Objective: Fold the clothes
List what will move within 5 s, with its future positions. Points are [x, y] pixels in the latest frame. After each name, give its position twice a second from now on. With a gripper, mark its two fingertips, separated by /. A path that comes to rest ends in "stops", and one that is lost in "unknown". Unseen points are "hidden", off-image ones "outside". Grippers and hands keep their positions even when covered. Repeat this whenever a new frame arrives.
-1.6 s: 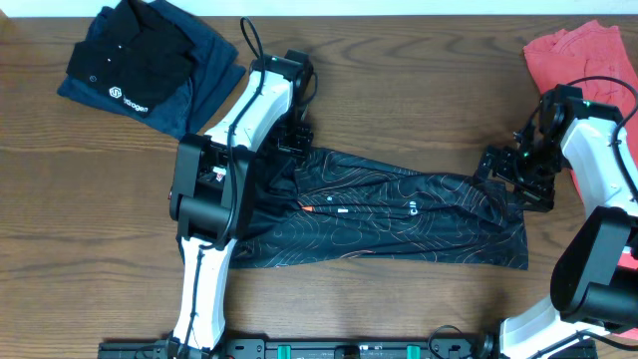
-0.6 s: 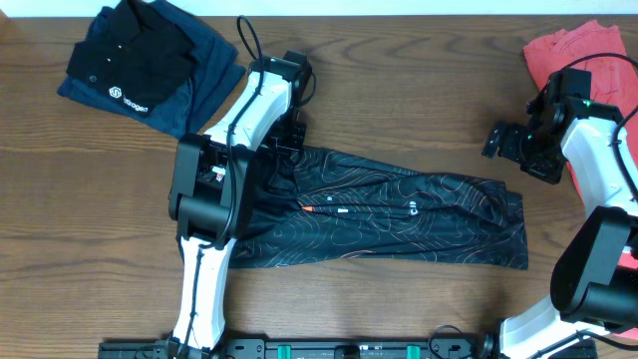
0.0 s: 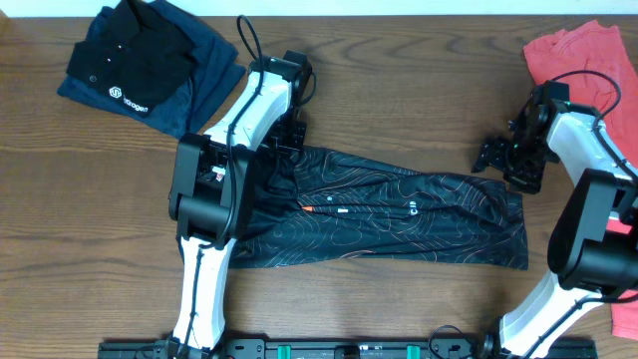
dark patterned shirt: [363, 210] [363, 210] [363, 210] [363, 210] [362, 210] [360, 211] [354, 214] [351, 216] stops
robot's left gripper: [281, 149]/[287, 150] [281, 149]/[288, 150] [282, 153]/[283, 154] [272, 146]/[273, 146] [256, 171]/[257, 171] [244, 183]/[245, 183] [221, 205]/[222, 205] [200, 212]/[202, 212] [196, 214]/[203, 213] [194, 215]/[209, 213] [226, 201]/[246, 197]
robot's right gripper: [475, 169]/[510, 185] [483, 178]/[497, 185] [491, 183]/[491, 183] [494, 190]/[494, 190] [498, 204]/[498, 204] [510, 209]/[510, 209] [508, 227]/[508, 227] [506, 230]/[506, 230] [524, 235]/[524, 235] [521, 239]/[524, 242] [508, 210]/[548, 244]

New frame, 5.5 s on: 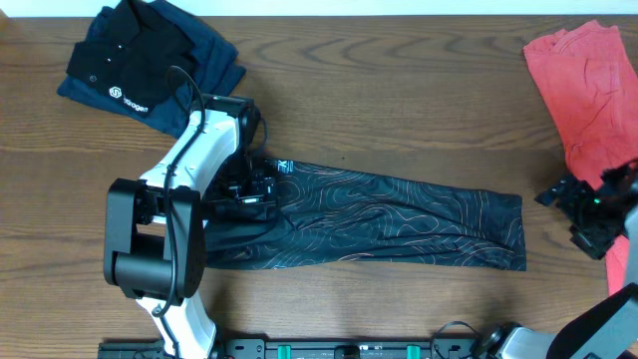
dark patterned shirt: [349, 216] [349, 216] [349, 216] [349, 216] [354, 218] [377, 218] [370, 218] [362, 217] stops
robot's right gripper: [540, 197]/[572, 235] [526, 207]/[551, 241] [513, 211]/[536, 244] [504, 229]/[516, 249] [513, 246]/[513, 246] [562, 231]/[562, 231] [528, 218]/[528, 218] [487, 222]/[487, 222] [474, 227]/[475, 228] [454, 224]/[496, 242] [517, 199]/[556, 232]

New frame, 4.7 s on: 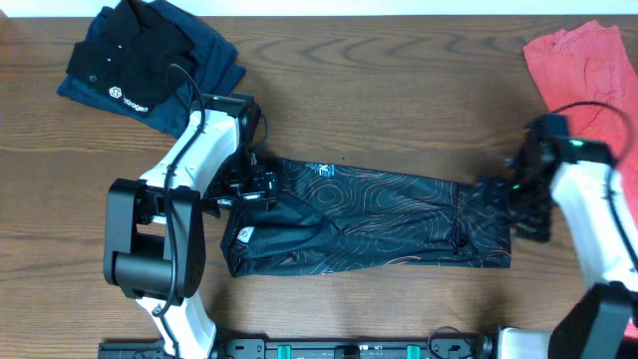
dark patterned shirt: [361, 217] [361, 217] [361, 217] [367, 218] [373, 219] [377, 219] [363, 219] [357, 219] stops
robot's right gripper: [469, 210]/[515, 233] [508, 205]/[544, 237] [483, 213]/[513, 240] [485, 227]/[499, 240] [497, 242]/[497, 242] [511, 228]/[511, 228] [471, 224]/[471, 224] [446, 229]/[448, 229] [418, 234]/[451, 236] [432, 228]/[461, 233] [435, 255]/[437, 256]

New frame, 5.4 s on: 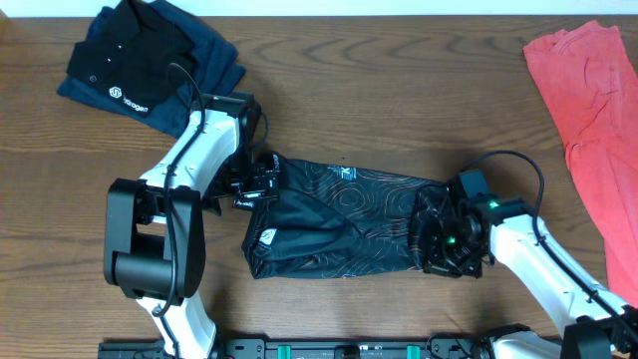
robot's right gripper: [427, 270]/[427, 270] [440, 203]/[447, 205] [428, 209]/[431, 210] [409, 201]/[411, 202] [419, 203]/[429, 205] [410, 261]/[414, 262] [419, 236]/[434, 239] [473, 193]/[516, 213] [459, 215]/[496, 234] [455, 214]/[491, 233] [447, 209]/[482, 225]

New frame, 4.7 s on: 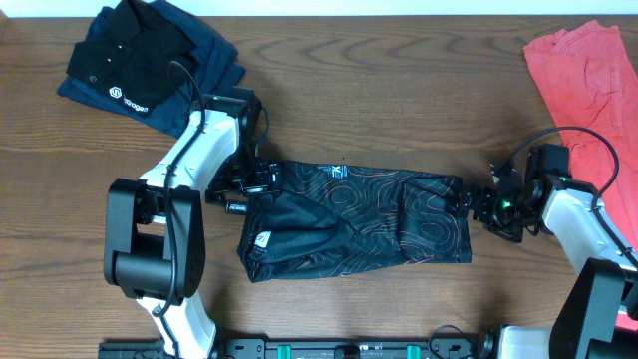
robot's left gripper: [235, 197]/[280, 193] [236, 195]/[281, 191] [234, 189]/[275, 180] [241, 200]/[279, 193] [235, 202]/[272, 194] [244, 207]/[279, 197] [259, 213]/[292, 204] [278, 213]/[289, 211] [272, 210]/[305, 202] [243, 204]/[275, 187] [232, 203]/[264, 184]
robot's right gripper: [450, 208]/[485, 225] [447, 209]/[481, 225] [455, 204]/[491, 223] [455, 203]/[491, 222] [456, 202]/[491, 219] [461, 191]/[499, 207] [460, 192]/[498, 209] [460, 192]/[497, 209] [471, 180]/[513, 197] [463, 187]/[502, 205] [438, 201]/[474, 216]

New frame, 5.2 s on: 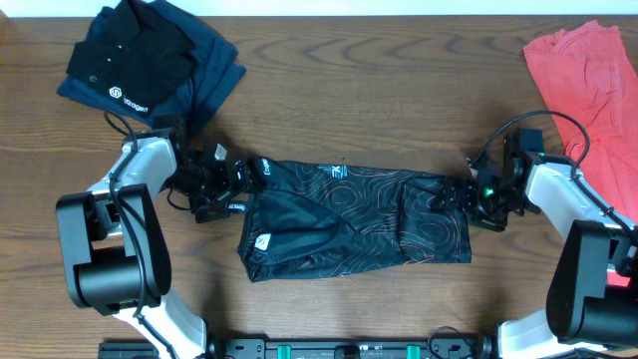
dark patterned shirt: [351, 218] [348, 217] [350, 217] [348, 216] [338, 217] [329, 218] stops
robot's right gripper: [435, 208]/[466, 220] [443, 211]/[448, 213] [458, 216]/[458, 216] [442, 204]/[442, 204] [418, 199]/[418, 199] [383, 202]/[383, 201] [345, 212]/[359, 210] [361, 187]/[384, 187] [376, 169]/[377, 169] [342, 180]/[343, 180] [358, 164]/[363, 165]

